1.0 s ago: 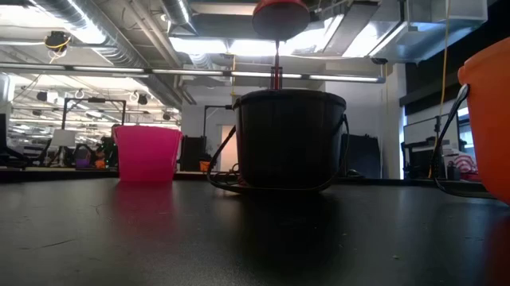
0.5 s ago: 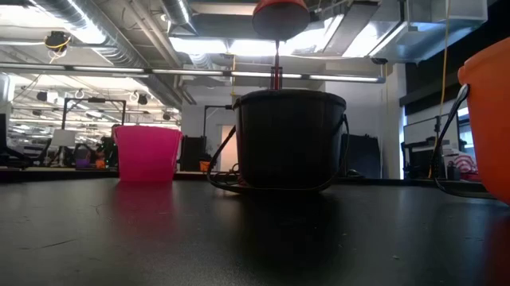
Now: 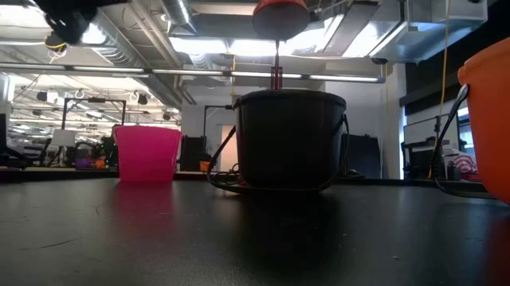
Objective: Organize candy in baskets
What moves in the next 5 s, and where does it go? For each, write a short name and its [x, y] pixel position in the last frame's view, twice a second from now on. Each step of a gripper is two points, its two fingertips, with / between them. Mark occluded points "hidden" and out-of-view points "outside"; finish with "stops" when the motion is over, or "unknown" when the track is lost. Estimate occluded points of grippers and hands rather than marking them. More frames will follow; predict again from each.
left gripper: [131, 0]/[127, 0] [167, 25]/[164, 21] [175, 13]/[173, 10] outside outside outside [124, 9]/[121, 5] [116, 0]/[113, 0] stops
right gripper: outside outside outside outside outside [424, 3]/[426, 1] [420, 19]/[422, 15] [407, 45]/[410, 40] [402, 70]/[405, 66] stops

